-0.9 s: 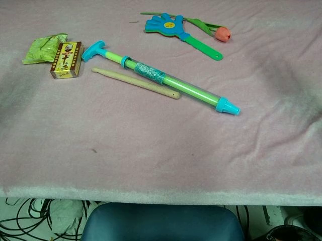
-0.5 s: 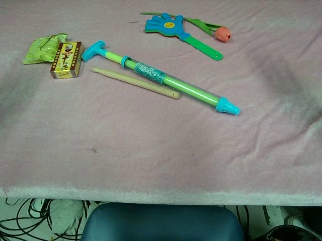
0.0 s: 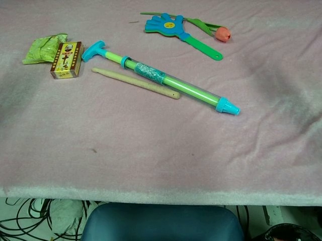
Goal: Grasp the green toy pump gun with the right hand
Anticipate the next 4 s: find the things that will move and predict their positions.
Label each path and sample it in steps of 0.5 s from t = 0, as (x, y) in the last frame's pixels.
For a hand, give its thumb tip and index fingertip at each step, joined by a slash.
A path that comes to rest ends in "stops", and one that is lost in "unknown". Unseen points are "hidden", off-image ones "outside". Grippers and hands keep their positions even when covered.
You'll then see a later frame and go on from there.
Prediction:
green and blue toy pump gun: (162, 79) (162, 79) (162, 79) (162, 79) (163, 74) (163, 68) (162, 69) (162, 68) (179, 15)
right robot hand: outside (253, 67)/(240, 8) (215, 88)/(201, 27) (196, 102)/(181, 43) (203, 95)/(192, 47) (203, 83)/(196, 63) (197, 85)/(191, 67) (195, 84)/(188, 67) (210, 37)/(208, 19)

